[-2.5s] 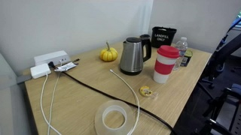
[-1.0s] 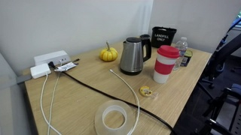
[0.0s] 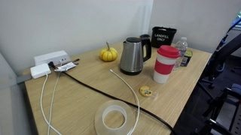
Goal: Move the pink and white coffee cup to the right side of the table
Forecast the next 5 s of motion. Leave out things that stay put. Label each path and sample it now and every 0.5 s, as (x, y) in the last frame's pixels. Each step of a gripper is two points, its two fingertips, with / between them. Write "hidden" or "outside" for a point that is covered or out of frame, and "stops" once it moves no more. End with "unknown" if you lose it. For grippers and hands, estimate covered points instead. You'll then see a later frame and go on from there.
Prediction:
gripper: outside outside outside outside outside (197, 12)/(194, 15) (193, 16)/(190, 19) (190, 14)/(191, 19) (188, 31)/(196, 40) (184, 32)/(195, 43) (184, 32)/(194, 43)

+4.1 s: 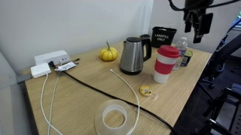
gripper: (187, 32)/(196, 42) (184, 32)/(195, 43) (183, 32)/(194, 43) (176, 35)/(195, 51) (166, 43)/(189, 58) (162, 55)/(186, 67) (161, 64)/(185, 74) (156, 62)/(178, 70) (152, 63)/(173, 70) (157, 64)/(178, 71) (156, 66)/(175, 72)

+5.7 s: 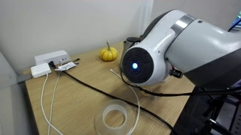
pink and white coffee cup: (165, 64) hidden hidden hidden hidden hidden hidden hidden hidden (186, 19) (187, 19)
gripper: (156, 67)/(174, 72) (151, 65)/(169, 70) (151, 64)/(169, 67) (156, 65)/(173, 68) (158, 60)/(175, 64) (159, 60)/(174, 63) (157, 55)/(173, 59) (162, 43)/(179, 46) (169, 31)/(187, 34) (176, 20)/(194, 23) (177, 20)/(194, 24)

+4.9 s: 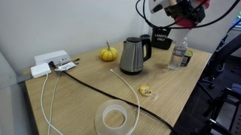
pink and white coffee cup: (187, 19) (187, 19) (188, 20) (196, 16) (205, 13) (206, 12) (203, 10) (200, 8) (198, 8) (197, 8) (193, 10)
gripper: (177, 20)/(194, 24) (177, 21)/(194, 24) (178, 20)/(195, 24) (195, 13)/(214, 16) (199, 11)/(218, 15) (199, 11)/(218, 15) (198, 8)/(213, 12) (197, 8)/(206, 13) (195, 8)/(200, 13) (195, 8)/(200, 13) (193, 9)/(198, 14)

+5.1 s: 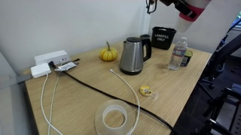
pink and white coffee cup: (192, 10) (190, 11) (188, 13) (188, 13) (188, 13) (182, 16) (177, 23) (172, 30) (171, 33) (172, 35) (171, 36)
gripper: (191, 10)/(195, 16) (187, 12)/(190, 19) (187, 12)/(190, 19) (187, 12)/(190, 19) (187, 12)/(190, 19) (181, 14)/(185, 21) (173, 22)/(177, 28) (171, 30)/(173, 36) (171, 33)/(172, 38) (173, 35)/(172, 41) (173, 36)/(172, 42)

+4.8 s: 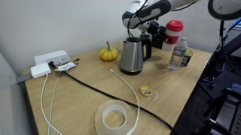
pink and white coffee cup: (172, 36) (171, 37) (170, 39) (168, 41) (167, 43) (166, 47) (165, 49) stops
gripper: (173, 36)/(172, 41) (173, 38)/(171, 43) (172, 38)/(171, 43) (172, 38)/(170, 44) (169, 44)/(168, 49) (167, 48)/(166, 52) stops

